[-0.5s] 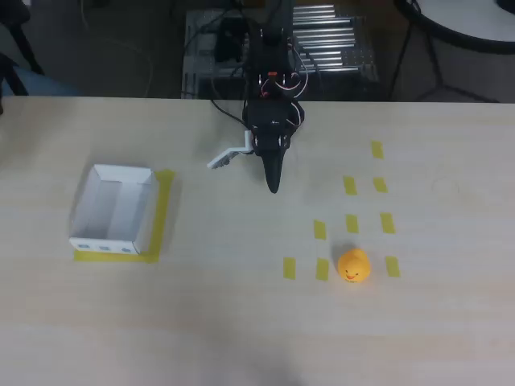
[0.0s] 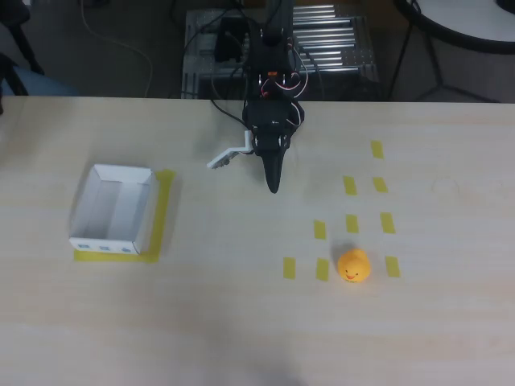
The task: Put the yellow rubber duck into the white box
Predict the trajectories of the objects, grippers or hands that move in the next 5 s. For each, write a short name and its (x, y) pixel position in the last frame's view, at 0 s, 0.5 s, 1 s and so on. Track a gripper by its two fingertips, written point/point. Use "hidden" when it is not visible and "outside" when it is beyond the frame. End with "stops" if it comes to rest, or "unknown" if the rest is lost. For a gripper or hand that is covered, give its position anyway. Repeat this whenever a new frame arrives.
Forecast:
gripper: (274, 194)/(274, 194) (274, 194)/(274, 194) (274, 194)/(274, 194) (274, 194)/(274, 194) (274, 194)/(274, 194) (274, 194)/(274, 194) (273, 190)/(273, 190) (266, 163)/(266, 163) (284, 185)/(310, 208) (318, 219)/(357, 250) (335, 244)/(372, 274)

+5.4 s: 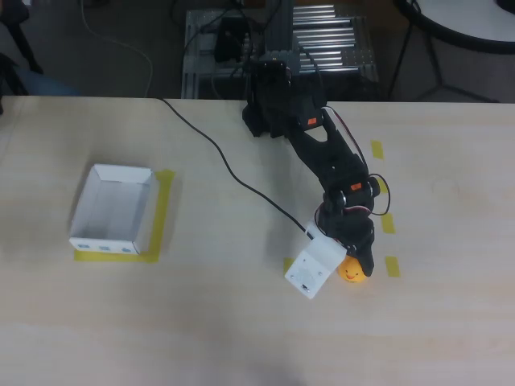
yellow rubber duck: (353, 265) (346, 261) (279, 187) (141, 160) (93, 170) (107, 194) (114, 202) (114, 204) (115, 206) stops
gripper: (337, 252)/(363, 274) (344, 259)/(355, 269) (288, 204)/(291, 207) (95, 121)/(89, 119) (91, 184)/(85, 187) (112, 197)/(108, 201) (119, 202)/(111, 214) (118, 199)/(98, 226) (157, 127)/(156, 126) (271, 193)/(271, 193) (276, 193)/(276, 193)

